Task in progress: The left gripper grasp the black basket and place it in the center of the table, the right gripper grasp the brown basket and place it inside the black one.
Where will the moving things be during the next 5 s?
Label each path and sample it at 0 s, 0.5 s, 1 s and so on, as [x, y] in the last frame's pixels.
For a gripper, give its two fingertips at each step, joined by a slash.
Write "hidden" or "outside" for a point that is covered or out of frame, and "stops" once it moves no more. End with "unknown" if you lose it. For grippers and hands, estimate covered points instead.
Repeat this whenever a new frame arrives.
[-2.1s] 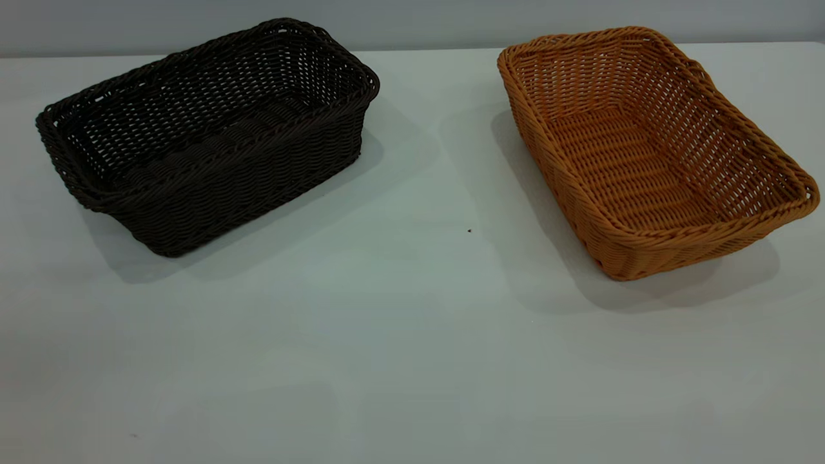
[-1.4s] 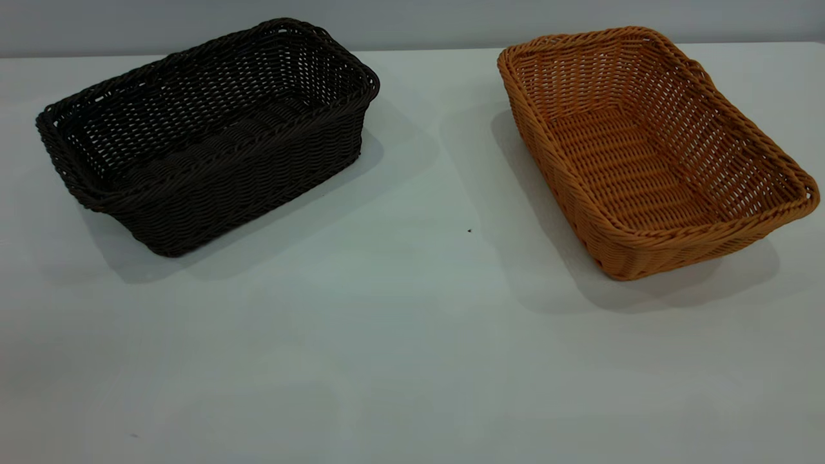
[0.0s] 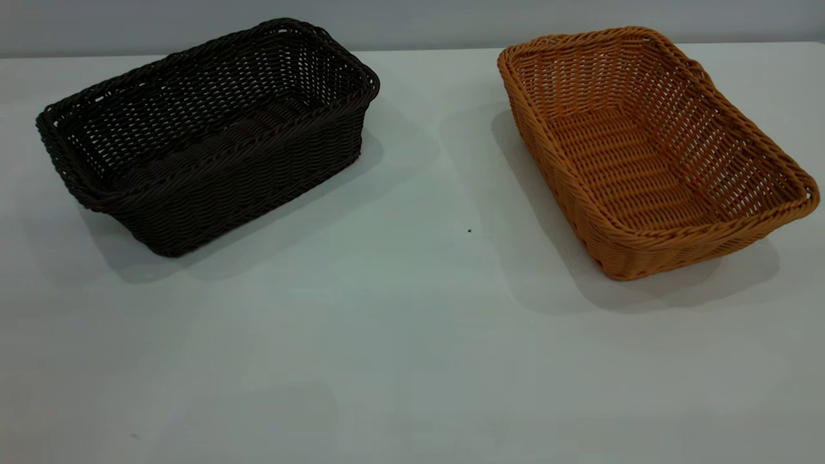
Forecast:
black wicker basket: [210, 137] [210, 137] [210, 137] [210, 137] [210, 137] [210, 137] [210, 137] [210, 137] [210, 137] [215, 138] [249, 148]
brown wicker basket: [652, 152] [652, 152] [652, 152] [652, 152] [652, 152] [652, 152] [652, 152] [652, 152] [650, 150] [643, 147] [622, 117]
robot's left gripper: outside outside outside outside/[6, 110] outside/[23, 111] outside/[35, 127] [4, 156]/[65, 127] [63, 180]/[115, 148] [91, 201]/[129, 177] [97, 199]/[126, 181] [115, 198]/[122, 194]
robot's right gripper: outside outside outside [758, 111]/[824, 140] [696, 200]/[739, 255] [668, 191]/[699, 246] [669, 192]/[701, 246] [678, 196]/[711, 249] [694, 200]/[724, 245] [681, 223]/[697, 249] [683, 200]/[687, 206]

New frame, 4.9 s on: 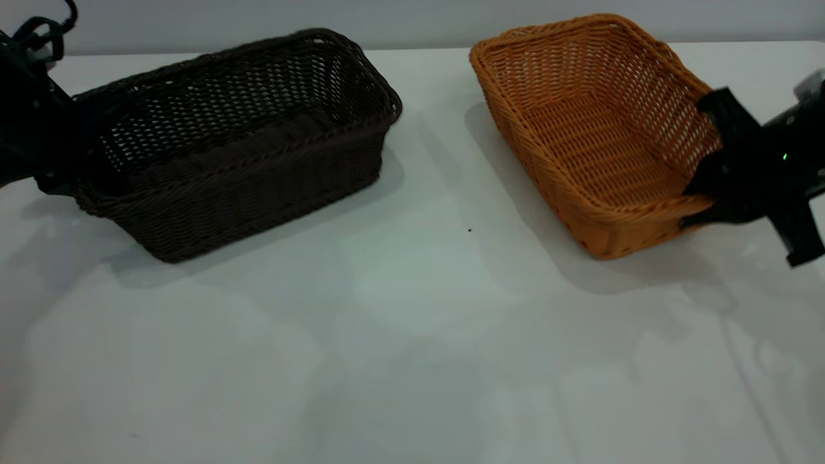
black wicker basket: [236, 144] [317, 169] [368, 181] [389, 186] [389, 186] [389, 186] [389, 187] [385, 191] stops
brown wicker basket: [620, 135] [628, 25] [598, 16] [580, 14] [540, 27] [392, 79] [373, 130] [382, 145] stops
robot's left gripper: [112, 196]/[119, 192] [200, 183]/[207, 182] [264, 197]/[271, 196] [243, 214]/[287, 207] [103, 45]/[170, 53] outside outside outside outside outside outside
robot's right gripper: [679, 215]/[682, 221] [699, 73]/[703, 78] [704, 23]/[709, 28] [703, 27]/[708, 32] [697, 32]/[702, 37] [548, 82]/[554, 85] [535, 134]/[541, 136] [529, 134]/[546, 140] [525, 97]/[580, 113] outside outside

